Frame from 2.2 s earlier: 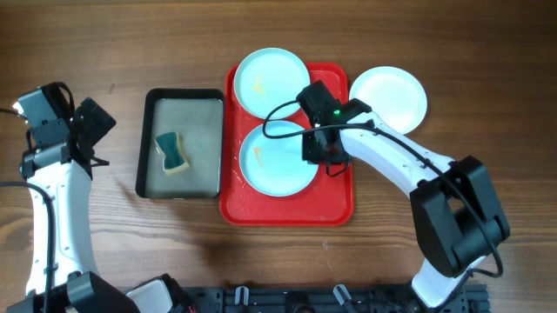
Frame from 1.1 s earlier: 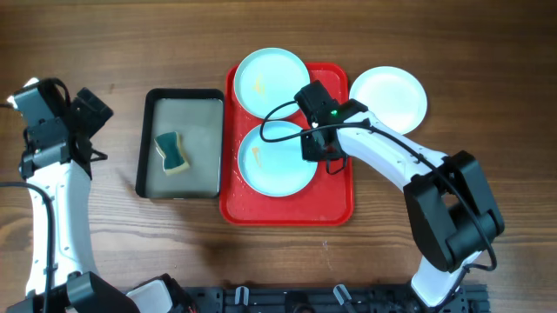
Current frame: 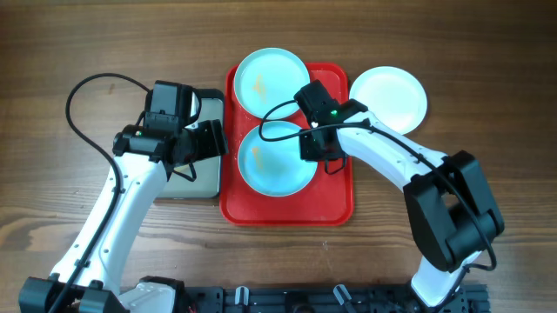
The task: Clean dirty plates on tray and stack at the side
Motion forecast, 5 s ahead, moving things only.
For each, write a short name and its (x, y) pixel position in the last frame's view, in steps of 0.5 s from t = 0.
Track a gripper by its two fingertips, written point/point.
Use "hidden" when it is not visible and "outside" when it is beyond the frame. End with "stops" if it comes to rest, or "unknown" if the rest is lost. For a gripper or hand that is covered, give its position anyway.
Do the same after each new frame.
green and yellow sponge: (172, 153) (172, 153) (172, 153) (172, 153) (175, 149) (181, 140) (187, 131) (189, 125) (189, 129) (189, 134) (190, 139)
robot's left gripper: (195, 147)/(225, 139) (188, 145)/(210, 139) (149, 150)/(170, 140) (161, 159)/(178, 152) (169, 157)/(176, 155) (168, 132)/(168, 132) (190, 130)/(190, 130) (190, 127)/(190, 127) (189, 126)/(189, 126) (191, 137)/(191, 137) (185, 142)/(185, 142)

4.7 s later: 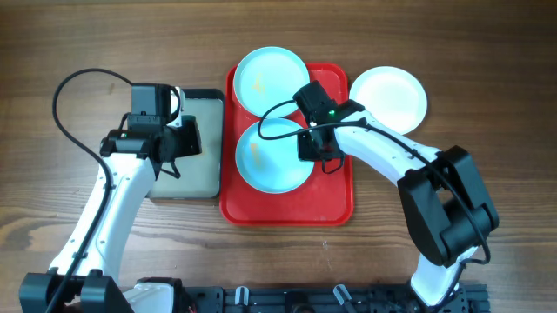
light blue plate: (275, 156) (275, 156) (275, 156) (273, 157) (270, 158) (268, 159) (268, 160) (271, 157) (268, 160) (265, 162) (264, 164)
green and yellow sponge: (190, 136) (191, 141) (191, 129) (212, 136) (233, 142) (248, 150) (246, 156) (250, 156) (271, 158) (259, 150) (250, 150)
robot's left gripper: (189, 138)/(189, 138) (185, 143)/(186, 143) (188, 130)/(188, 130) (219, 139)/(219, 139) (254, 144)/(254, 144) (250, 149)/(250, 149) (245, 160)/(246, 160) (252, 158)/(252, 158) (274, 162)/(274, 162) (260, 150)/(260, 150) (247, 163)/(247, 163)
robot's right gripper: (312, 154)/(312, 154) (312, 154)/(312, 154) (312, 154)/(312, 154) (312, 154)/(312, 154) (312, 154)/(312, 154) (303, 156)/(304, 156) (303, 156)/(304, 156) (305, 155)/(306, 155) (304, 155)/(304, 155) (301, 156)/(302, 156) (299, 158)/(299, 158)

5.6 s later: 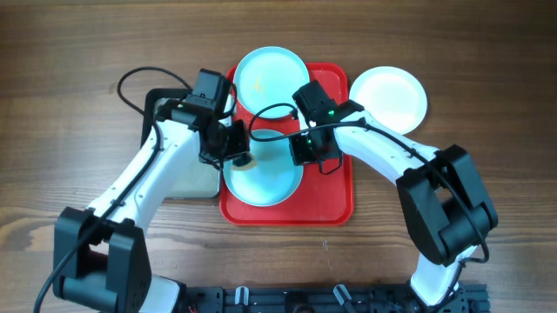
light blue plate: (263, 168) (264, 166) (264, 166) (264, 166) (264, 166) (264, 166) (264, 166) (264, 164) (264, 162) (260, 156) (236, 133)
green and yellow sponge: (240, 151) (252, 160) (251, 168) (209, 142) (182, 133) (187, 143) stops
robot's left gripper: (242, 151)/(242, 151) (251, 160)/(252, 160) (252, 170)/(252, 170) (240, 138)/(240, 138) (177, 133)/(178, 133) (181, 139)/(184, 138) (159, 131)/(200, 125) (101, 100)/(144, 82) stops
robot's right gripper: (299, 158)/(299, 158) (299, 157)/(300, 157) (300, 157)/(300, 157) (300, 158)/(300, 158) (300, 157)/(300, 157) (300, 157)/(300, 157) (300, 157)/(300, 157) (300, 157)/(300, 157) (298, 156)/(302, 155) (304, 160)/(304, 160) (307, 126)/(307, 126)

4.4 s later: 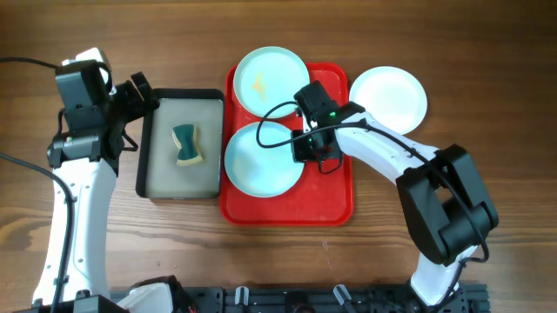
light blue plate: (265, 160) (240, 138) (216, 116) (197, 87) (184, 93) (181, 88) (181, 88) (180, 91) (186, 108) (211, 137) (325, 107)
robot's right gripper: (300, 156)/(301, 156) (311, 137)/(311, 137) (258, 107)/(259, 107) (237, 74)/(237, 74) (208, 67)/(208, 67) (196, 64)/(196, 63) (195, 64)/(195, 63) (190, 67)/(190, 67) (202, 93)/(202, 93) (229, 103)/(230, 103) (415, 62)/(415, 62)

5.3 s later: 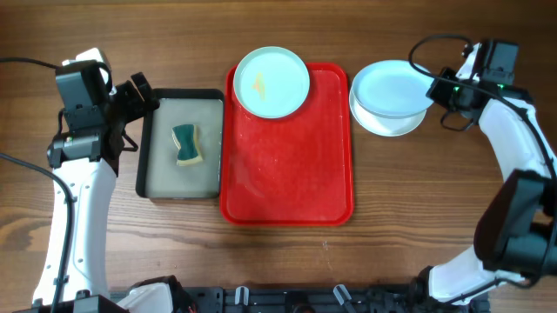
light blue plate: (393, 89) (388, 100) stops
mint green plate: (272, 83) (272, 83) (272, 83) (272, 83) (269, 91) (268, 97) (271, 107) (279, 131) (281, 143) stops
robot's right gripper: (436, 89)/(436, 89) (423, 104)/(433, 111) (328, 97)/(345, 98) (298, 81)/(316, 80) (304, 87)/(305, 87) (302, 94)/(303, 94) (304, 101)/(304, 101) (322, 138)/(322, 138) (315, 132)/(324, 130) (317, 133)/(322, 132) (320, 131)/(320, 131)

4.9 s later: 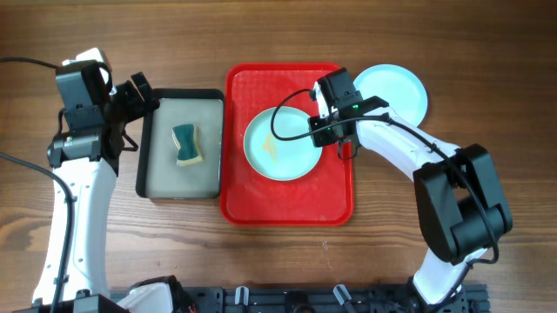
robot's left gripper: (101, 101)/(145, 83) (101, 101)/(145, 83) (101, 101)/(145, 83) (101, 101)/(145, 83) (101, 101)/(145, 83) (101, 101)/(145, 83) (101, 101)/(145, 83) (92, 89)/(137, 71) (149, 141)/(186, 123) (180, 143)/(197, 138) (179, 149)/(193, 146)

